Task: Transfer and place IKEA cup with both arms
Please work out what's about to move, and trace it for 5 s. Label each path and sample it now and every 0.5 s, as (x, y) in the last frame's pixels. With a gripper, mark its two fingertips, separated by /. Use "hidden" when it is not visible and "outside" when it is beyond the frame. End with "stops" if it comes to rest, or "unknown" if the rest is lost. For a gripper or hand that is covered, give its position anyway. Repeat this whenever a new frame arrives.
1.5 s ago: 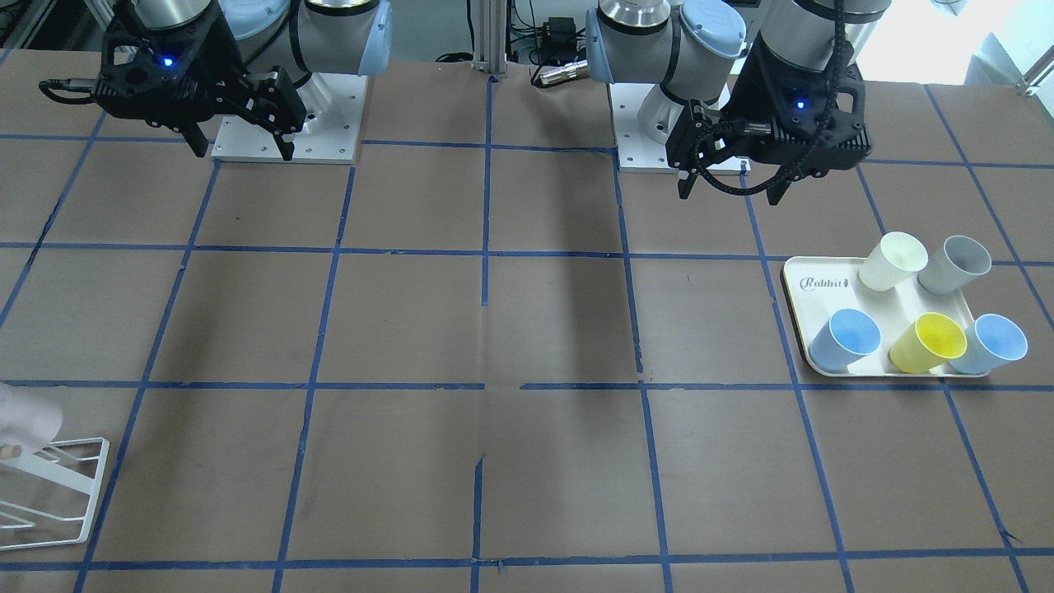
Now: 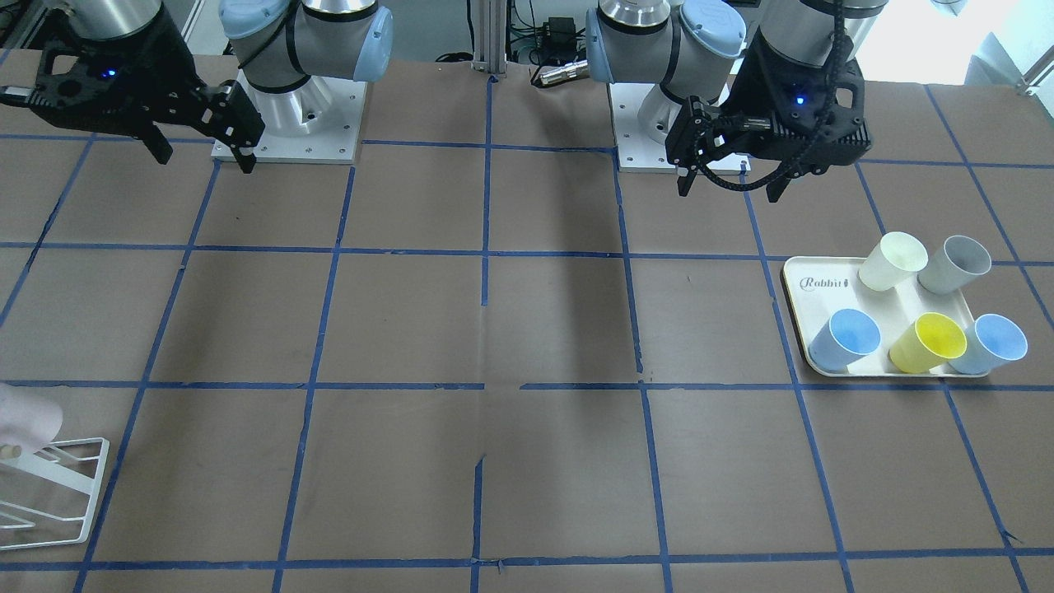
pink cup: (21, 418) (21, 418) (21, 418) (21, 418) (21, 418) (21, 418) (21, 418) (20, 419) (13, 420) (6, 421) (3, 395)
robot's right gripper: (252, 171)/(175, 163) (175, 200)/(95, 197) (90, 249)/(5, 253) (36, 310)/outside (26, 362)/outside (40, 387)/outside (40, 402)/outside (40, 404)/outside (30, 407)/outside (16, 407)/outside outside

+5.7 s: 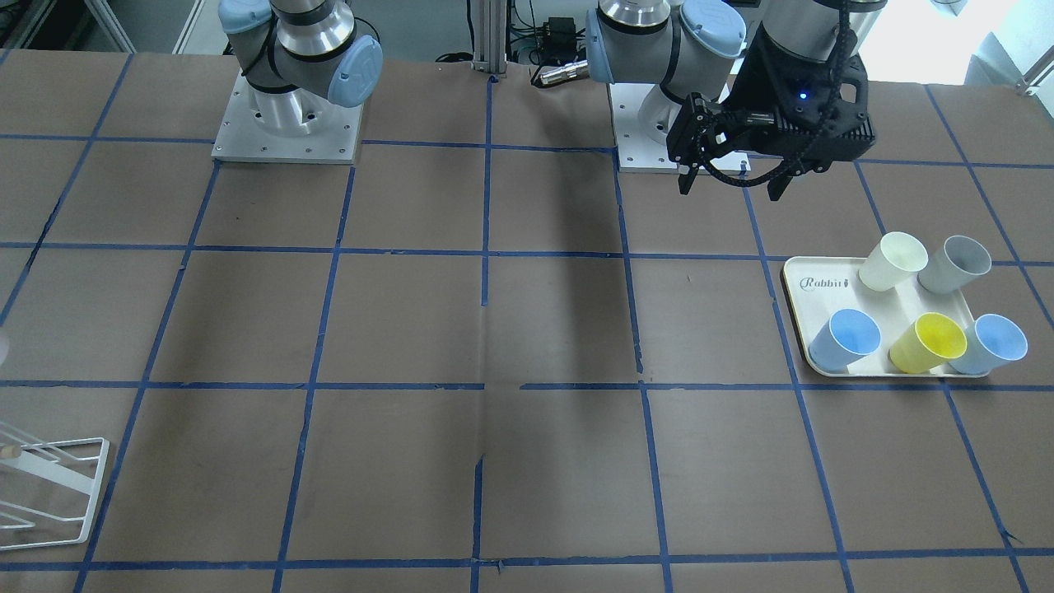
pink cup: (0, 343) (133, 317) (263, 291) (317, 243) (371, 195) (417, 156) (440, 148) (463, 140) (470, 139) stops
robot's left gripper: (766, 196)/(685, 190) (734, 195)/(657, 181) (642, 193)/(584, 165) (548, 181)/(516, 136) (538, 193)/(518, 145) (522, 199)/(519, 146) (494, 195)/(488, 143) (491, 186)/(486, 138) (502, 193)/(499, 153) (495, 182)/(493, 165) (493, 170)/(492, 167)
robot's right gripper: outside (88, 291)/(23, 298) (278, 275)/(223, 281) (402, 182)/(360, 203) (390, 131)/(380, 163) (393, 147)/(404, 172) (440, 125)/(448, 151) (441, 129)/(450, 154) (442, 132)/(450, 156) (442, 147)/(450, 167) (442, 148)/(450, 168)

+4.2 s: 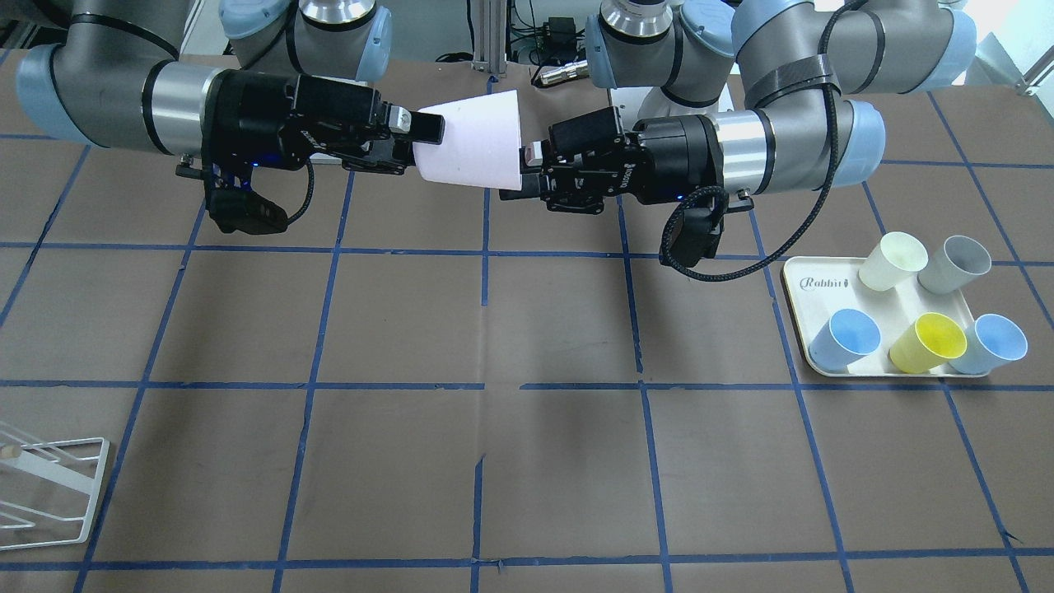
pink cup: (471, 140) (471, 142) (471, 144) (474, 148) (488, 164) (571, 217) (663, 246) (767, 240) (819, 242) (830, 248) (827, 255)
robot's left gripper: (498, 189)/(496, 162) (494, 178)/(493, 164) (493, 168)/(492, 165) (493, 165)/(492, 162) (509, 185)/(509, 183) (588, 236)/(587, 235) (692, 255)/(690, 255) (799, 249)/(797, 249) (856, 243)/(854, 243) (857, 255)/(855, 255) (853, 266)/(851, 265)
robot's right gripper: (442, 135)/(450, 158) (442, 149)/(450, 168) (441, 148)/(449, 168) (418, 149)/(433, 174) (295, 201)/(330, 212) (290, 206)/(286, 206) (266, 185)/(228, 176) (272, 166)/(207, 150) (291, 174)/(220, 160) stops

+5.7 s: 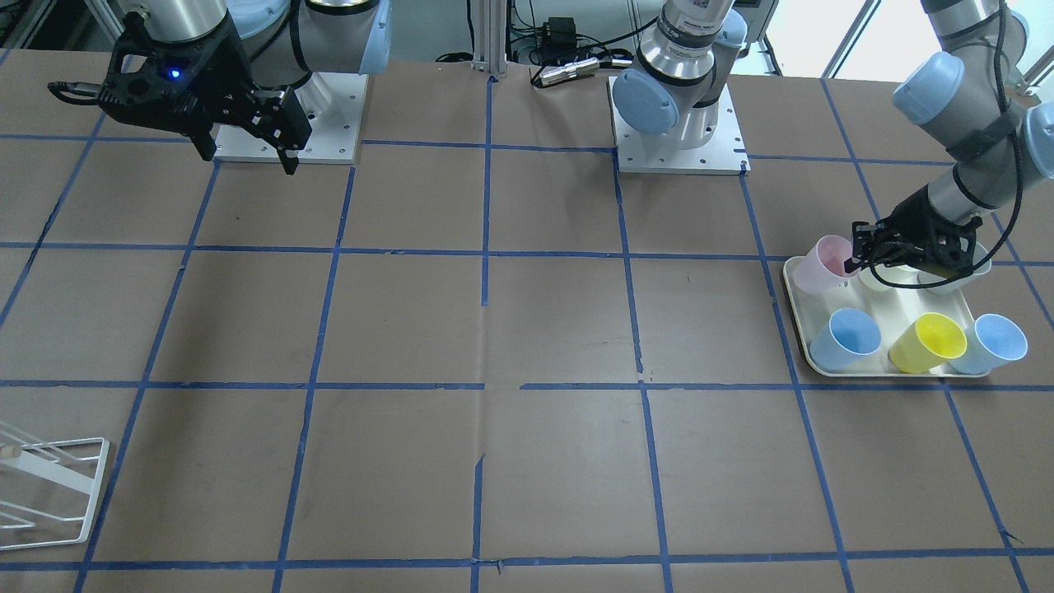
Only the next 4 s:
robot's left gripper: (848, 269)/(846, 269) (846, 271)/(844, 270) (846, 273)/(838, 270) (858, 274)/(837, 268) (899, 267)/(848, 253) (871, 259)/(810, 248) (777, 221)/(704, 218) (747, 203)/(666, 202) (749, 214)/(667, 213)

